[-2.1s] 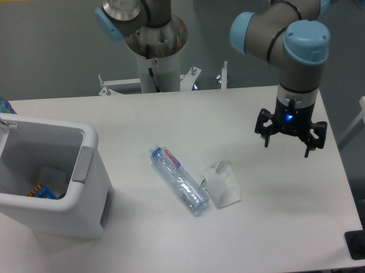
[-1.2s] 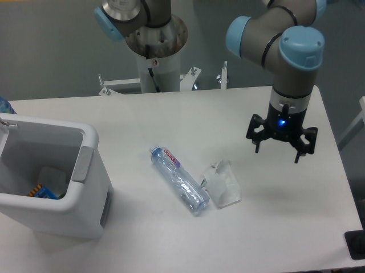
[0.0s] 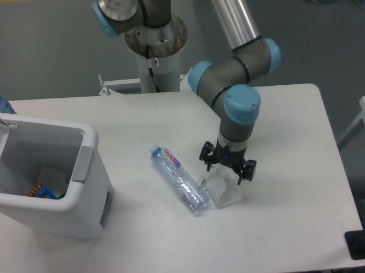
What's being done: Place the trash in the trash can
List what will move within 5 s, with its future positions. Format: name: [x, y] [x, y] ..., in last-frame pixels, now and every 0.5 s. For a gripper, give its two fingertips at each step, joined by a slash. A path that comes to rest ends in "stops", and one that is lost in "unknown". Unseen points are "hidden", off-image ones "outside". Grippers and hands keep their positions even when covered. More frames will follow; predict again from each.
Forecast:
white plastic wrapper: [222, 184] [225, 189] [232, 193] [249, 193] [244, 202] [199, 207] [149, 200] [102, 182] [57, 172] [50, 178] [61, 181]
gripper: [240, 181]/[212, 169] [220, 183]/[214, 181] [222, 182]/[222, 182] [241, 181]/[241, 181] [234, 191]/[234, 191] [200, 196]/[200, 196] [138, 188]/[138, 188] [96, 167]/[96, 167] [49, 157]/[28, 146] [58, 159]/[15, 136] [192, 188]/[150, 178]

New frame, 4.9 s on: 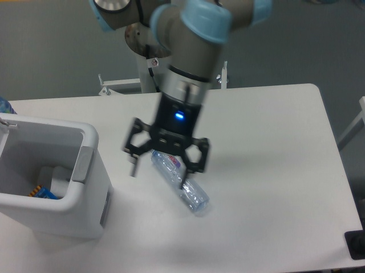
clear plastic bottle: [180, 180] [180, 180] [180, 180] [180, 180] [180, 180] [180, 180] [180, 180] [185, 179] [187, 190] [187, 202] [179, 206]
gripper: [183, 185]/[139, 174] [226, 189]/[188, 185] [235, 192]/[201, 193] [235, 195]/[202, 200] [225, 198]/[195, 206] [208, 195]/[179, 205] [213, 194]/[184, 205] [206, 198]/[188, 205] [205, 208]/[191, 213] [207, 231]/[192, 237] [207, 235]/[187, 239]

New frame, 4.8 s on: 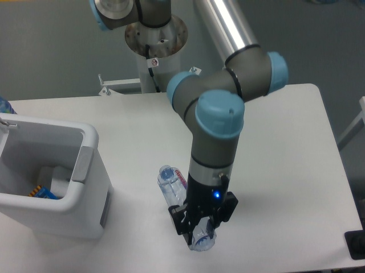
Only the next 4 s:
clear plastic bottle: [186, 208] [164, 204] [117, 172] [55, 177] [30, 182] [56, 170] [65, 167] stops
gripper: [208, 234]/[190, 240] [191, 228]/[166, 229] [124, 191]/[94, 184] [59, 199]/[28, 190] [27, 200]/outside [38, 197]/outside [164, 207]/[115, 200] [253, 194]/[212, 196] [284, 183]/[244, 183]

